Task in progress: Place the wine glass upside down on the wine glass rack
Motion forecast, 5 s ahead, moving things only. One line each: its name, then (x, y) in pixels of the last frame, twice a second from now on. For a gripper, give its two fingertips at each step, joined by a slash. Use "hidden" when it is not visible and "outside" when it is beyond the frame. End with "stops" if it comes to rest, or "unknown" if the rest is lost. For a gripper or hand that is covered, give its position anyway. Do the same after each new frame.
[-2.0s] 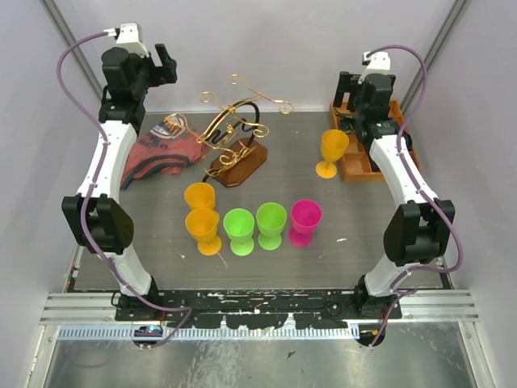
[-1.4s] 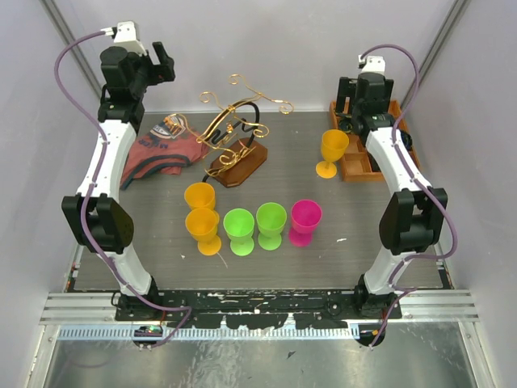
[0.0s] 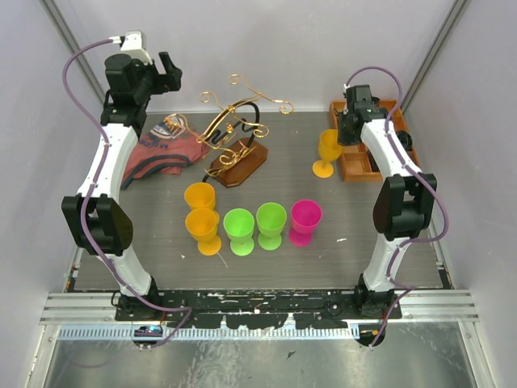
orange plastic wine glass: (329, 152) (334, 77) (262, 36) (224, 58) (215, 59) (213, 65) (211, 71) (208, 71) (172, 66) (152, 108) (155, 135)
robot's left gripper: (153, 73)/(179, 71) (143, 54)/(167, 40) (176, 63)/(180, 40) (187, 57)/(185, 33) (203, 63)/(204, 44) (204, 62)/(204, 53) (202, 64)/(203, 55) (198, 57)/(198, 57) (161, 39)/(161, 39) (144, 89)/(144, 89) (152, 119)/(152, 119)
robot's right gripper: (343, 144)/(343, 144) (350, 73)/(350, 73) (277, 39)/(277, 39) (244, 50)/(244, 50) (234, 56)/(234, 56) (231, 66)/(231, 66) (229, 70)/(229, 70) (219, 82)/(231, 72) (232, 80)/(257, 60) (256, 80)/(286, 62) (261, 82)/(290, 65)

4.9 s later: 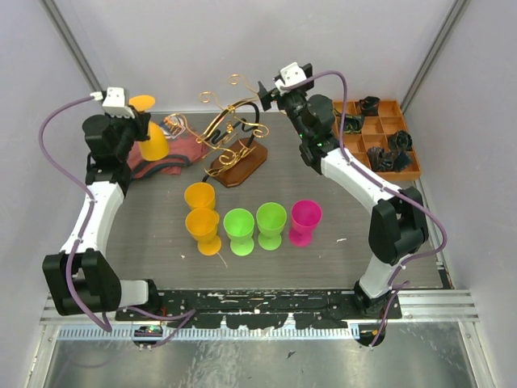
orange plastic wine glass: (149, 131) (173, 149) (178, 147) (178, 143) (178, 139) (172, 137) (164, 138) (163, 143) (183, 153) (195, 154) (191, 152)
gold wire rack with wooden base: (233, 137) (233, 137) (233, 137) (231, 137) (230, 137) (224, 137) (217, 136) (214, 136) (228, 134) (236, 133) (236, 133)
robot's left gripper: (147, 113)/(147, 113) (172, 133)/(172, 133) (177, 133)/(177, 133) (184, 123)/(184, 123) (180, 120)/(180, 120) (166, 124)/(166, 124) (158, 123)/(159, 123) (154, 126)/(155, 126) (179, 138)/(180, 138) (192, 141)/(196, 141) (181, 153)/(199, 156)
robot's right gripper: (260, 82)/(289, 65) (262, 81)/(291, 65) (261, 85)/(289, 68) (261, 88)/(289, 71) (261, 90)/(288, 74) (261, 91)/(288, 74) (261, 92)/(288, 75) (262, 94)/(288, 77) (262, 96)/(288, 80) (261, 98)/(287, 82) (261, 94)/(288, 78)

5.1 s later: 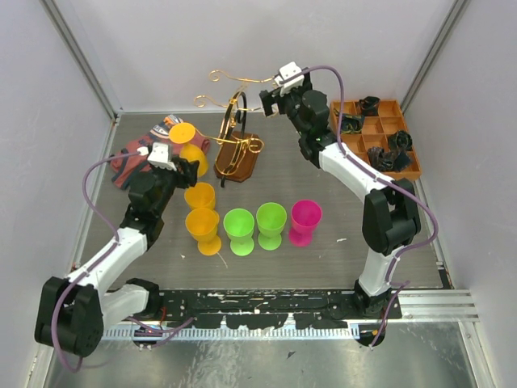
pink plastic wine glass: (305, 222) (305, 222) (305, 222) (305, 222) (306, 223) (312, 212) (344, 121) (281, 66) (228, 58) (210, 63) (204, 66)
robot's left gripper: (180, 157)/(198, 160) (167, 150)/(186, 153) (176, 77)/(207, 87) (193, 52)/(221, 62) (194, 57)/(222, 66) (190, 62)/(219, 69) (173, 49)/(204, 50) (164, 67)/(180, 47) (180, 55)/(182, 34) (194, 59)/(195, 43) (195, 57)/(196, 48)
robot's right gripper: (263, 91)/(289, 77) (289, 84)/(320, 78) (309, 115)/(340, 113) (314, 166)/(341, 166) (311, 211)/(333, 211) (328, 208)/(329, 208) (369, 112)/(369, 112) (302, 53)/(303, 53) (242, 63)/(242, 63) (231, 64)/(231, 64) (225, 67)/(225, 67)

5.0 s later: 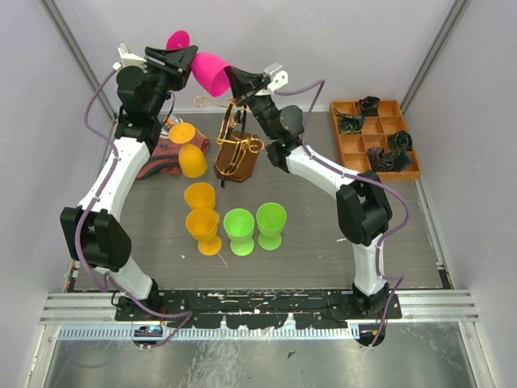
pink plastic wine glass: (204, 66) (204, 64) (202, 65) (165, 58) (168, 95) (181, 116) (197, 128) (207, 127) (205, 124) stops
robot's left gripper: (195, 57)/(197, 48) (191, 50)/(191, 49) (186, 47)/(186, 46) (151, 37)/(152, 37) (163, 79)/(163, 79) (172, 97)/(172, 97) (195, 116)/(195, 116) (207, 115)/(208, 115) (201, 107)/(201, 107) (196, 112)/(196, 112) (194, 114)/(205, 120)
robot's right gripper: (225, 67)/(225, 67) (225, 69)/(225, 69) (211, 87)/(231, 74) (222, 87)/(251, 69) (270, 79)/(302, 63) (271, 85)/(301, 67) (273, 86)/(302, 68) (274, 87)/(303, 70) (273, 88)/(302, 70) (272, 92)/(300, 74) (272, 92)/(299, 75)

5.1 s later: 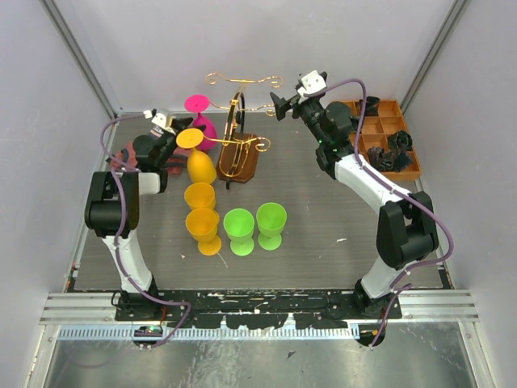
green plastic wine glass: (271, 225) (271, 225) (271, 225) (271, 225) (271, 225) (273, 214) (285, 145) (298, 76) (247, 54) (218, 52) (211, 54)
robot's left gripper: (192, 118)/(204, 124) (156, 119)/(172, 121) (135, 85)/(155, 87) (164, 30)/(190, 41) (171, 42)/(196, 52) (169, 47)/(194, 56) (165, 32)/(190, 40) (170, 37)/(195, 36) (184, 39)/(194, 23) (197, 43)/(200, 26) (197, 46)/(199, 32)
robot's right gripper: (273, 92)/(300, 75) (279, 99)/(307, 85) (290, 123)/(317, 111) (286, 182)/(308, 171) (280, 206)/(296, 195) (282, 208)/(283, 207) (328, 176)/(328, 176) (335, 79)/(335, 79) (265, 50)/(265, 50) (237, 55)/(237, 55) (231, 59)/(231, 59)

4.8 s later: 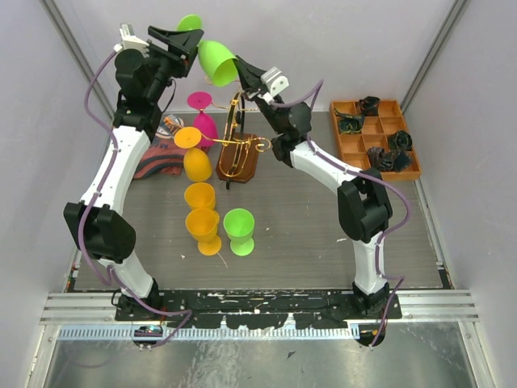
green plastic wine glass: (211, 53) (210, 57) (208, 63) (207, 62) (207, 60) (184, 63) (176, 73) (178, 71) (173, 69) (168, 64) (181, 78)
robot's left gripper: (198, 47)/(201, 31) (198, 48)/(200, 36) (197, 53)/(200, 39) (197, 52)/(198, 45) (194, 44)/(194, 44) (164, 30)/(164, 30) (171, 55)/(171, 55) (174, 56)/(174, 56) (167, 53)/(167, 53) (160, 48)/(160, 48) (181, 64)/(181, 64)
robot's right gripper: (233, 57)/(233, 57) (231, 63)/(231, 62) (229, 67)/(229, 67) (227, 69)/(227, 69) (221, 81)/(233, 71) (232, 84)/(262, 63) (261, 83)/(291, 66) (263, 86)/(292, 68) (262, 85)/(292, 67) (262, 85)/(292, 67) (260, 88)/(288, 70)

